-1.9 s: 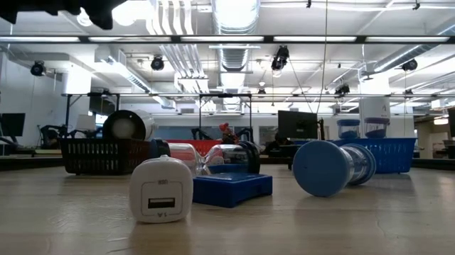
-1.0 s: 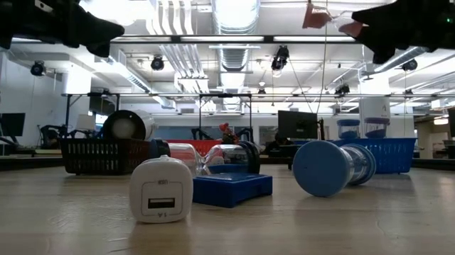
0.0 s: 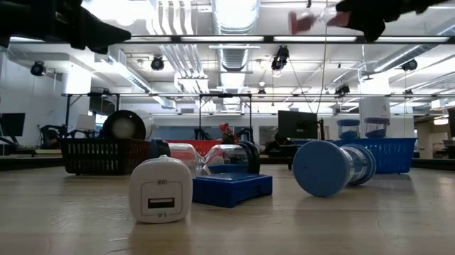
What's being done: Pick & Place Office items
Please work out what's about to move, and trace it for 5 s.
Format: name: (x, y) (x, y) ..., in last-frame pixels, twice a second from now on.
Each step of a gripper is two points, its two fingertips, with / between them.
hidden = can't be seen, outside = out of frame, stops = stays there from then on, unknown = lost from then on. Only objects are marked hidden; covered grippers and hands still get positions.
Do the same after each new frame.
pink hourglass: (321, 19) (336, 51) (350, 82) (364, 113) (369, 135) (365, 142) (360, 142) stops
robot's right gripper: (335, 11)/(331, 23) (356, 41)/(353, 47) (366, 73)/(359, 76) (369, 98)/(363, 98) (369, 120)/(364, 120) (367, 129)/(363, 129) (362, 128)/(358, 128) (352, 109)/(347, 110) outside/(301, 10) (326, 10)/(325, 11) (333, 25)/(333, 25)

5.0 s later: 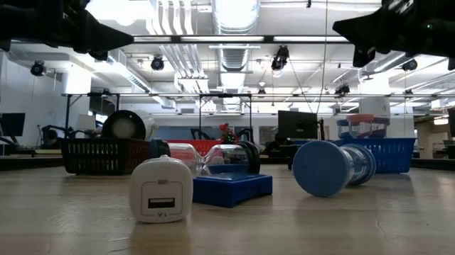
robot's left gripper: (133, 40)/(133, 40) (136, 44)/(136, 44) (146, 61)/(146, 61) (185, 43)/(185, 43) (277, 86)/(277, 86) (323, 133)/(310, 139) (329, 159)/(308, 171) (314, 165)/(299, 171) (315, 165)/(303, 170) (316, 175)/(304, 180) (303, 141)/(293, 143)
robot's right gripper: (333, 25)/(333, 25) (339, 34)/(339, 34) (338, 35)/(338, 35) (338, 36)/(338, 36) (338, 37)/(338, 37) (337, 45)/(337, 45) (336, 46)/(336, 46) stops

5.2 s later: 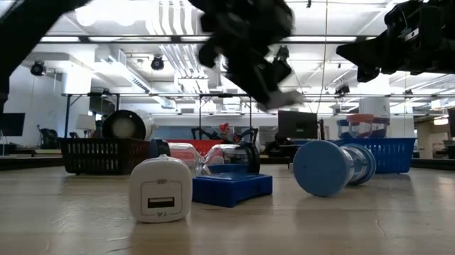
small white box: (281, 100) (188, 23) (136, 26) (122, 38) (123, 45) (149, 35) (187, 89) (190, 139) (189, 147) hidden hidden
robot's left gripper: (278, 105)/(266, 101) (192, 34)/(180, 28) (134, 34)/(127, 26) (125, 47)/(118, 38) (126, 54)/(120, 46) (149, 44)/(149, 37) (193, 95)/(195, 94) (193, 143)/(196, 144) (189, 149)/(192, 150) stops

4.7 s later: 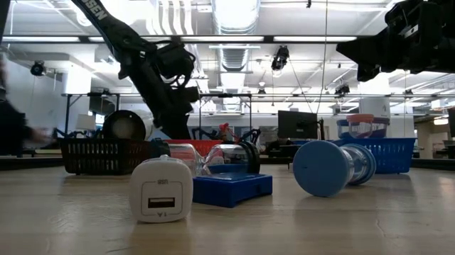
robot's left gripper: (189, 149)/(192, 150) (187, 149)/(190, 150) (185, 150)/(189, 152) (189, 139)/(192, 140) (161, 28)/(158, 25) (128, 43)/(128, 43) (125, 70)/(125, 70) (120, 81)/(120, 81) (120, 91)/(120, 91) stops
robot's right gripper: (336, 47)/(336, 47) (336, 47)/(336, 47) (336, 47)/(336, 47) (336, 47)/(336, 47) (336, 45)/(336, 45) (337, 43)/(337, 43) (337, 44)/(337, 44) (337, 48)/(337, 48) (319, 49)/(319, 49) (320, 47)/(319, 48) (362, 101)/(326, 112)

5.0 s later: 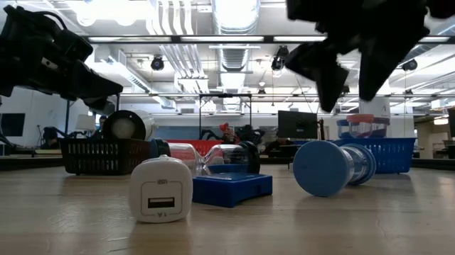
light blue hourglass: (334, 167) (334, 167) (329, 164) (276, 33) (271, 68) (253, 83) (224, 73) (216, 72) (216, 70) (214, 68) (212, 64)
robot's left gripper: (120, 90)/(120, 90) (120, 90)/(120, 90) (120, 90)/(120, 90) (120, 90)/(120, 89) (127, 88)/(126, 87) (138, 74)/(131, 63) (154, 50)/(139, 32) (182, 61)/(172, 47) (202, 64)/(193, 55) (211, 65)/(201, 59) (208, 65)/(203, 61)
robot's right gripper: (362, 101)/(326, 112) (364, 169)/(322, 165) (369, 185)/(338, 181) (295, 63)/(279, 72) (281, 100)/(281, 105) (266, 95)/(265, 100) (237, 92)/(237, 97) (231, 85)/(233, 91) stops

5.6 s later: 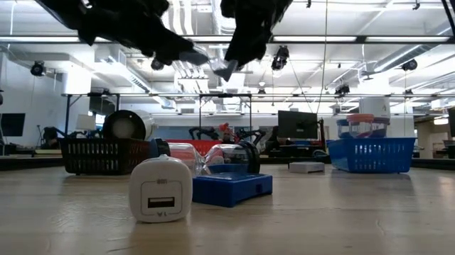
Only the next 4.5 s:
light blue hourglass: (208, 60) (188, 43) (185, 40) (191, 40) (171, 12) (146, 2) (133, 15) (140, 13) (160, 1) hidden
robot's left gripper: (199, 54)/(193, 48) (169, 30)/(161, 21) (180, 42)/(173, 33) (180, 36)/(170, 26) (161, 12)/(149, 0) (137, 4)/outside (120, 16)/(104, 3) (125, 23)/(112, 10) outside outside
robot's right gripper: (227, 58)/(229, 68) (236, 18)/(237, 32) (252, 44)/(251, 55) (290, 11)/(286, 20) (318, 14)/(317, 16) (330, 18)/(329, 18) (330, 21)/(330, 22) (327, 16)/(327, 17) outside/(283, 3) outside

